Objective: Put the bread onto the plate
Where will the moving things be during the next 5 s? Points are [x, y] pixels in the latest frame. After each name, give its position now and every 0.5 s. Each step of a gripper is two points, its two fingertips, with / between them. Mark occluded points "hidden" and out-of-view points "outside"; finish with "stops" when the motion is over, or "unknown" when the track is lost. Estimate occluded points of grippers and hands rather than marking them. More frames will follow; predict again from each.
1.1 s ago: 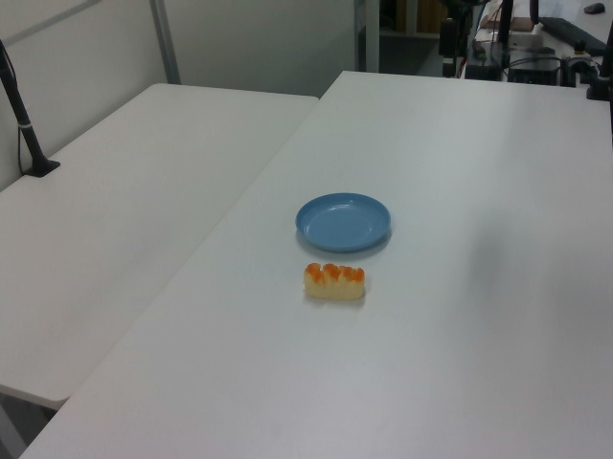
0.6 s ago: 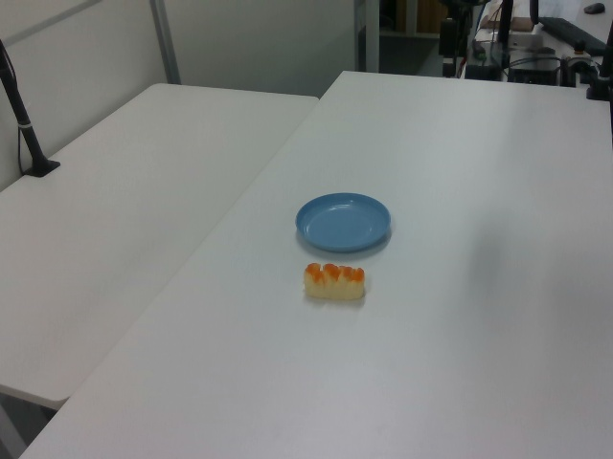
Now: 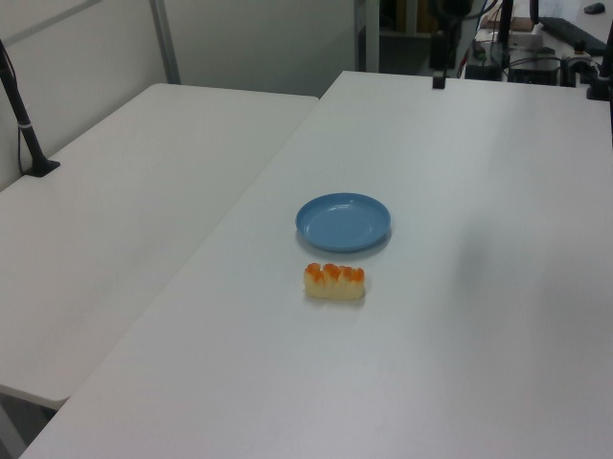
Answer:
orange-topped bread: [334, 282] [334, 282] [334, 282] [333, 280] [329, 232] [342, 200] [347, 217] stops
gripper: [446, 73]/[437, 92] [390, 165]/[383, 190] [351, 256]/[338, 285] [338, 277]/[329, 295] [331, 227]/[326, 236] [348, 197]/[344, 206] [351, 214]/[343, 233] [357, 162]/[344, 187] [415, 82]/[400, 104] [450, 52]/[435, 72] [451, 55]/[436, 75]

